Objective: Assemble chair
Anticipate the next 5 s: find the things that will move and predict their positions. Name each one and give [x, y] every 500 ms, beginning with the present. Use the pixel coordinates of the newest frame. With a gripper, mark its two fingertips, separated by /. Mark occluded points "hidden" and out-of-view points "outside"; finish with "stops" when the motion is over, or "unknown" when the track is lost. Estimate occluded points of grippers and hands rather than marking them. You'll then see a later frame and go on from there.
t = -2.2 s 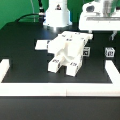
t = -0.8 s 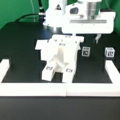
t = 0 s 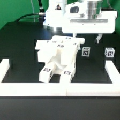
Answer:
white partly assembled chair: [60, 57] [55, 59] [53, 59] stops
white cube nut with tags: [110, 52] [110, 52] [110, 52] [110, 52] [110, 52] [110, 52] [109, 52] [106, 50] [102, 49] [100, 45] [97, 39]
gripper: [79, 43]/[95, 43] [76, 44]/[93, 44] [83, 44]/[100, 44] [93, 46]/[109, 45] [99, 46]/[115, 45] [100, 50]/[115, 49] [100, 53]/[115, 52] [104, 53]/[112, 53] [99, 52]/[105, 52] [96, 43]/[102, 43] [93, 40]/[100, 39]

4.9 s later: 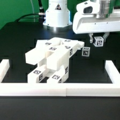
white cube nut with tags: [98, 41] [93, 34] [89, 32] [83, 30] [78, 30] [70, 32] [64, 35] [63, 37] [62, 41] stops
gripper: [95, 43]/[102, 42] [88, 35]/[95, 34] [82, 32]/[90, 31] [79, 32]/[88, 31] [69, 31]/[78, 30] [68, 32]/[76, 31] [58, 37]/[67, 35] [57, 39]/[66, 38] [57, 43]/[66, 42] stops

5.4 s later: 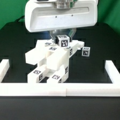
white cube nut with tags: [63, 41] [63, 42] [63, 42] [63, 42] [63, 42] [62, 44] stops
gripper: [58, 43]/[67, 42] [58, 43]/[67, 42] [57, 43]/[66, 42] [58, 43]/[67, 42] [57, 43]/[66, 42] [57, 46]/[66, 45] [57, 46]/[66, 45] [57, 46]/[66, 45] [57, 45]/[66, 45] [58, 45]/[66, 46] [59, 44]/[67, 46]

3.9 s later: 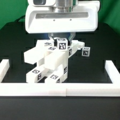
gripper: [57, 45]/[66, 45] [57, 45]/[66, 46] [59, 44]/[67, 46] [56, 43]/[70, 47] [51, 44]/[73, 46] [50, 46]/[71, 45] [50, 47]/[69, 44] [56, 46]/[64, 45] [55, 46]/[65, 46] [55, 45]/[65, 46] [56, 45]/[65, 47]

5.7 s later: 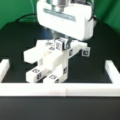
white partly assembled chair: [52, 59] [53, 59] [54, 59] stops
white cube nut with tags: [61, 44] [63, 45] [64, 46] stops
gripper: [59, 44]/[65, 47] [62, 44]/[66, 48] [60, 42]/[71, 50] [57, 44]/[76, 48] [55, 45]/[76, 47] [54, 47]/[75, 45] [57, 47]/[71, 45] [59, 46]/[69, 46] [60, 46]/[69, 47] [61, 45]/[69, 47] [62, 45]/[68, 48]

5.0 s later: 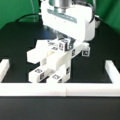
white cube nut with tags: [64, 45] [65, 45] [66, 45] stops
gripper: [62, 45]/[68, 48] [65, 44]/[68, 48] [65, 44]/[68, 48] [62, 42]/[75, 49] [59, 44]/[78, 48] [56, 45]/[78, 46] [56, 47]/[76, 46] [61, 46]/[71, 46] [61, 46]/[71, 47] [62, 45]/[70, 47] [63, 45]/[70, 48]

